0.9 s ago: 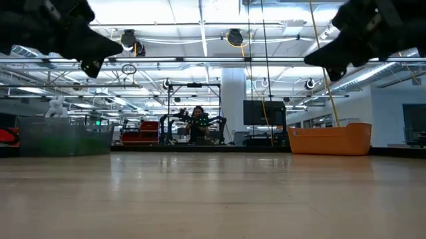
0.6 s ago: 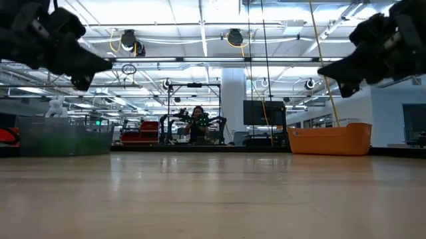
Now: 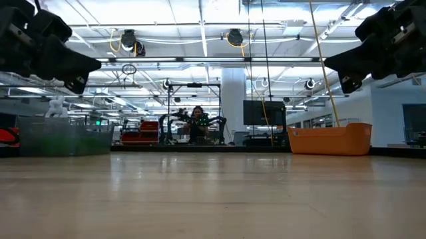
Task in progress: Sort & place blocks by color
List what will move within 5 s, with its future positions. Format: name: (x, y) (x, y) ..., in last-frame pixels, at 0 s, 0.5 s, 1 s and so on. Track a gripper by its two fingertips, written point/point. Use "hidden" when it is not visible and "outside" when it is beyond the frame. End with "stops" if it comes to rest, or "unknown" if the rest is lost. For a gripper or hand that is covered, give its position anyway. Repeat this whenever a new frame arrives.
robot's left gripper: (99, 65)/(99, 65) (94, 57)/(94, 57) stops
robot's right gripper: (329, 70)/(329, 70) (332, 63)/(332, 63) (339, 58)/(339, 58) stops

